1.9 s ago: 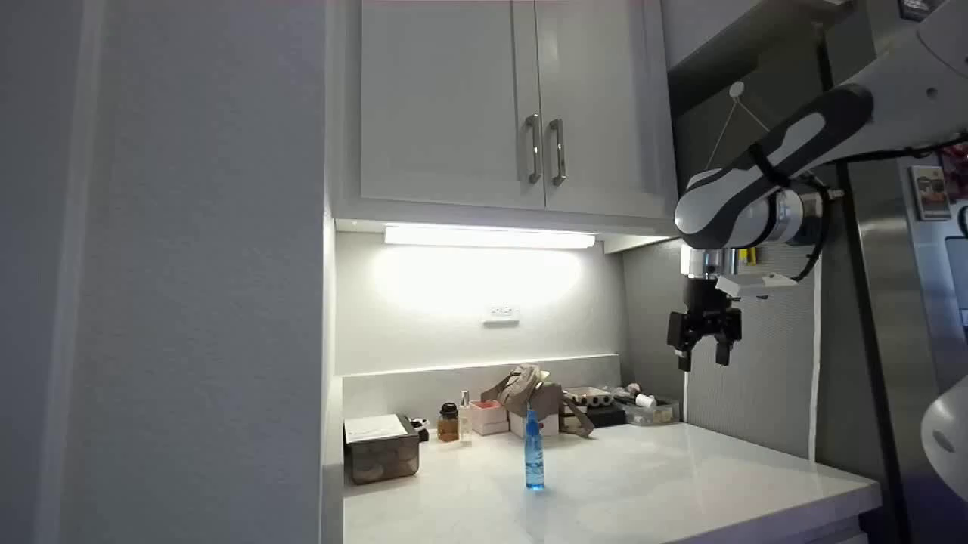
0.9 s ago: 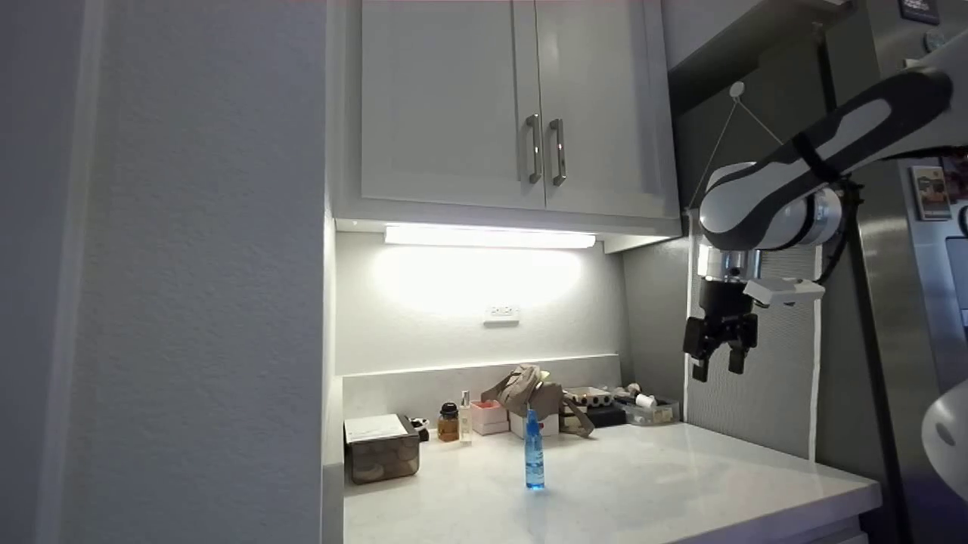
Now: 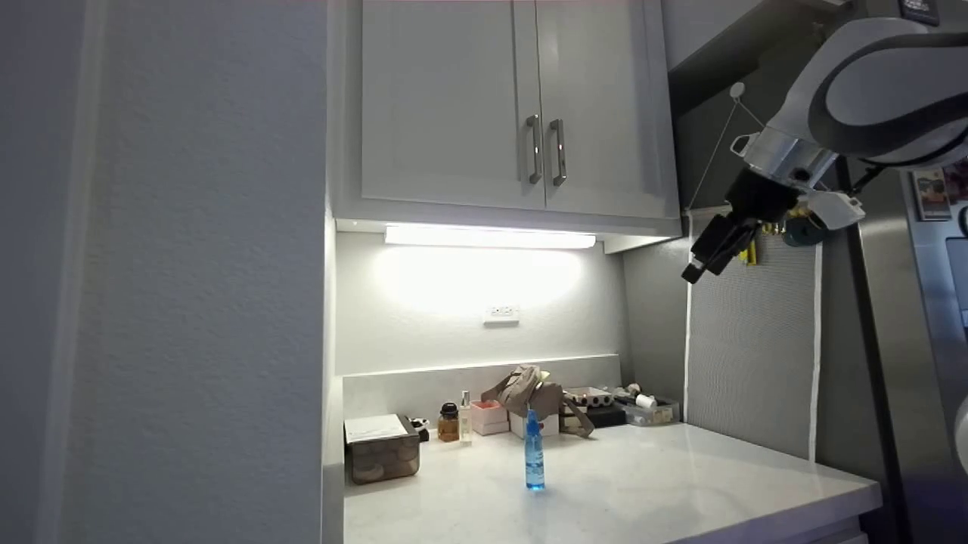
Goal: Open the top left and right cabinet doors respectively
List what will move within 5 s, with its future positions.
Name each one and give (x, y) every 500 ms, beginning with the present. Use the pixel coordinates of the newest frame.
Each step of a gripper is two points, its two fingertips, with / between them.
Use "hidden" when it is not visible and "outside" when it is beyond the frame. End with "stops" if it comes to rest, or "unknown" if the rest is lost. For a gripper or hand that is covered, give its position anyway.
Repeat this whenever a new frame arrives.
gripper: (711, 271)/(689, 280) (672, 246)/(642, 250) (640, 247)/(590, 241) (606, 215)/(548, 199) (579, 180)/(523, 161) (569, 133)/(515, 113) (559, 112)/(509, 99) (541, 112)/(495, 107) (541, 121)/(499, 121) (541, 130)/(502, 133) (544, 134)/(506, 138)

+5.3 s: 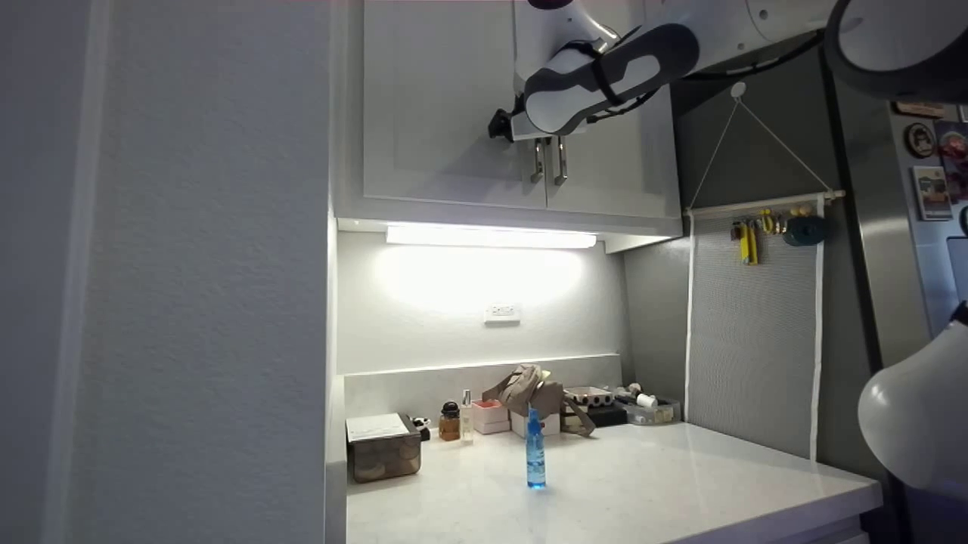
gripper: (547, 139)/(510, 144) (548, 142)/(511, 148) (542, 144)/(517, 148) (536, 146)/(519, 148) (537, 145)/(519, 147) (544, 161)/(535, 163) (547, 167)/(540, 169) (557, 157)/(529, 162) (558, 142)/(521, 147) (555, 142)/(525, 146) (545, 146)/(536, 147)

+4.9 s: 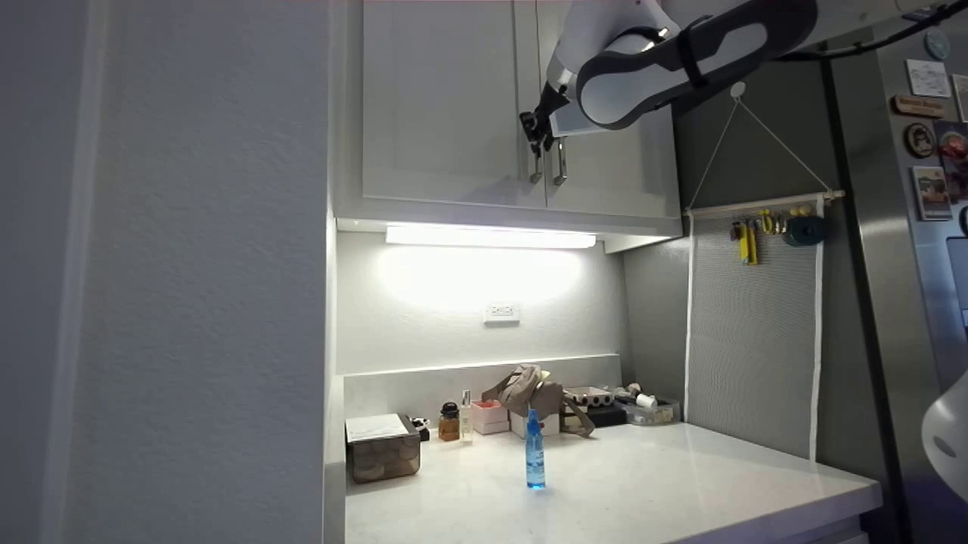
gripper: (546, 146)/(534, 148) (546, 145)/(541, 146) (556, 143)/(531, 147) (557, 139)/(521, 144) (541, 145)/(524, 147) (540, 146)/(532, 146) (540, 145)/(533, 145) (545, 138)/(538, 138) (551, 127)/(544, 128) (555, 117)/(547, 116) (555, 105)/(547, 105)

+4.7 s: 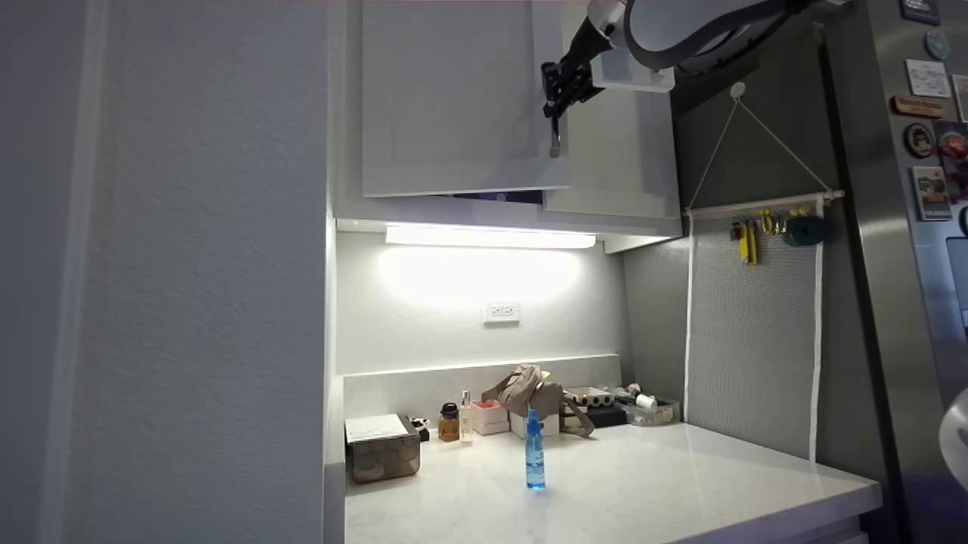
gripper: (555, 113)/(548, 112) (555, 101)/(547, 100) (552, 92)/(544, 91) (553, 120)/(527, 126) (559, 163)/(528, 178) (566, 193)/(539, 210) (594, 208)/(567, 224) (625, 200)/(599, 210) (616, 212)/(600, 216) (594, 220)/(587, 223) (598, 215)/(599, 218)

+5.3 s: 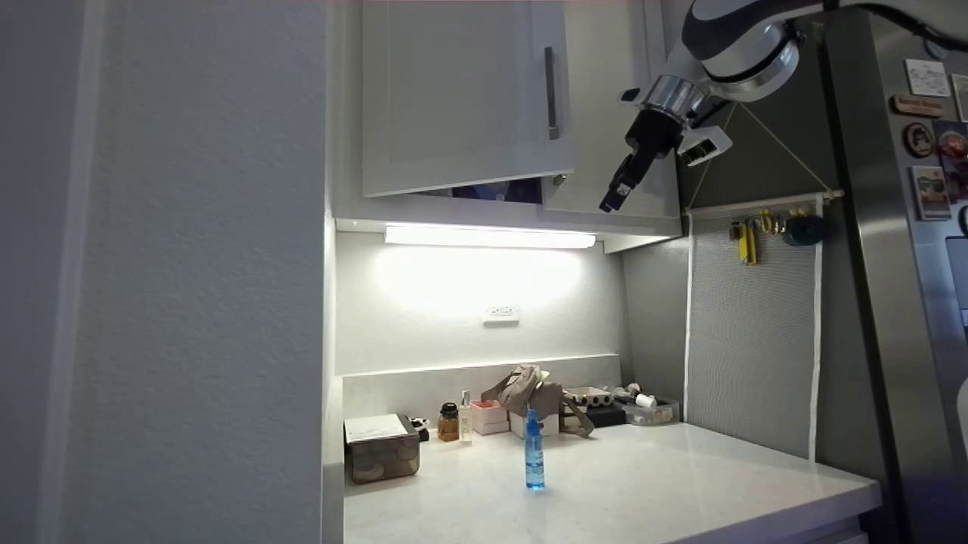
gripper: (603, 210)/(611, 209) (601, 198)/(613, 187) (587, 185)/(601, 167) (578, 173)/(585, 154) (576, 175)/(576, 159) (575, 178)/(568, 166) (574, 179)/(566, 167) (567, 162)/(550, 151) (554, 148)/(536, 141) (541, 149)/(534, 147) (544, 167)/(533, 162)

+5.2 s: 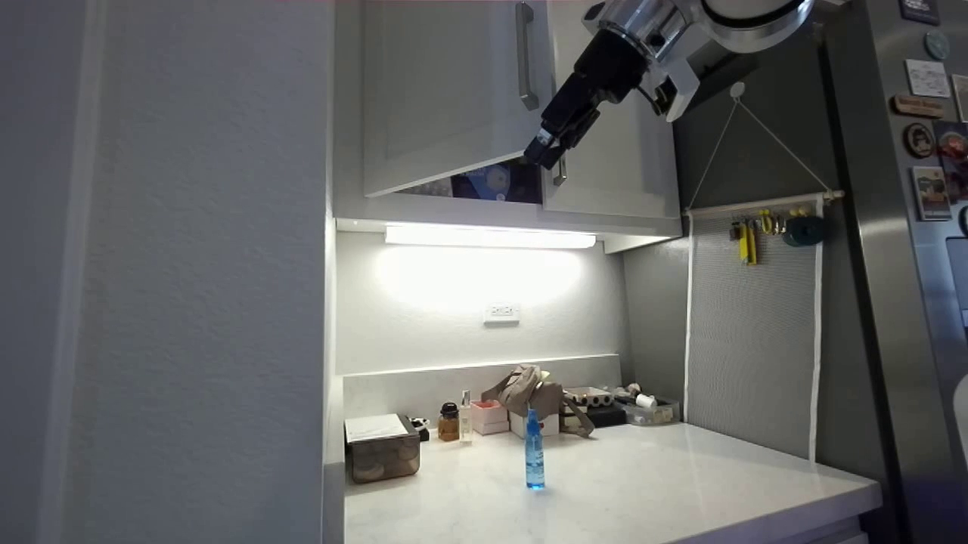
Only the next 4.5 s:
white cabinet door with metal handle: (454, 80) (442, 76) (427, 72) (409, 68) (388, 67) (375, 66) stops
gripper: (542, 165)/(530, 159) (520, 158)/(510, 153) (494, 168)/(486, 169) (490, 190)/(486, 203) (503, 194)/(483, 202) (501, 167)/(460, 159) (503, 165)/(460, 156) (514, 155)/(463, 132) (536, 99)/(485, 58) (486, 106)/(448, 63)

